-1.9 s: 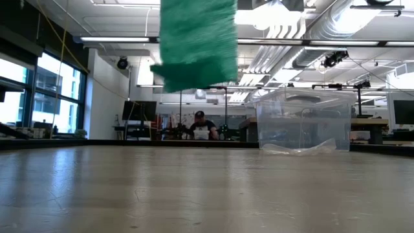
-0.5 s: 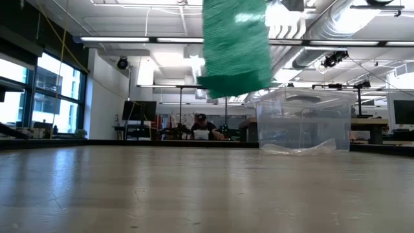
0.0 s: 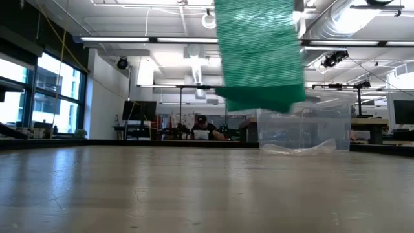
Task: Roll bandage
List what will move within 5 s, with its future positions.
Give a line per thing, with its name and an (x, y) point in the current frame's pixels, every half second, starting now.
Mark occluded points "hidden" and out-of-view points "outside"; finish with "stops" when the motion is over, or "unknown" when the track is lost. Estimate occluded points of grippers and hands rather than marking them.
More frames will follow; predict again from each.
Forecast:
green bandage: (259, 55) (252, 58) (247, 56) (244, 55) (221, 52) (238, 44) (230, 39) (228, 44) (206, 44) (203, 35) (228, 26)

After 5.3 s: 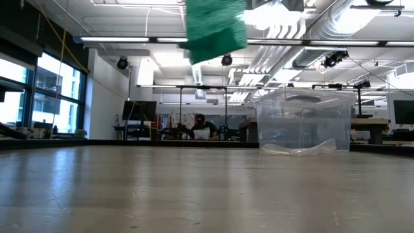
green bandage: (214, 28) (252, 8) (259, 5) hidden (245, 21) hidden (132, 34) (185, 50) (155, 45) (150, 51) (161, 56)

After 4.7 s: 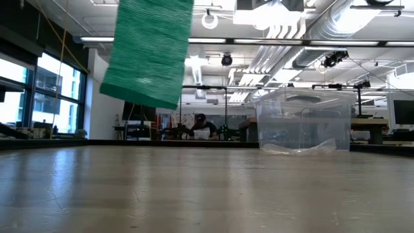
green bandage: (148, 54) (198, 58) (194, 64) (187, 57) (184, 49) (179, 51) (208, 52) (246, 36) (226, 34) (236, 36) (233, 39)

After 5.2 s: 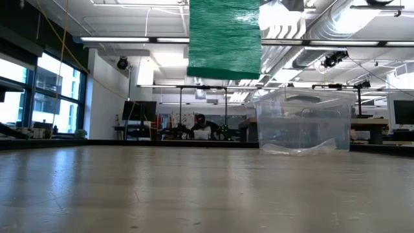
green bandage: (224, 39) (244, 28) (232, 12) (210, 4) (209, 6) (261, 17) hidden hidden (245, 9) (234, 8) (221, 7)

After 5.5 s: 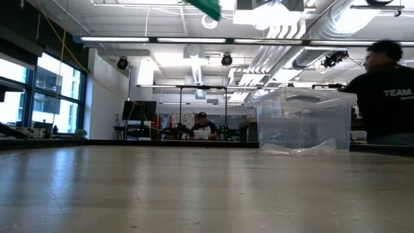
green bandage: (207, 6) hidden hidden hidden (140, 21) (105, 16) (127, 17) (247, 15) (251, 35) (254, 55) (238, 59)

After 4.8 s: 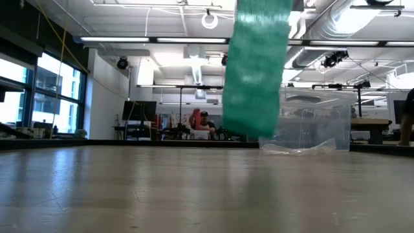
green bandage: (256, 67) (210, 45) (174, 28) (180, 30) (182, 34) (183, 38) (183, 36) (185, 34) (209, 45) (230, 54) (222, 56)

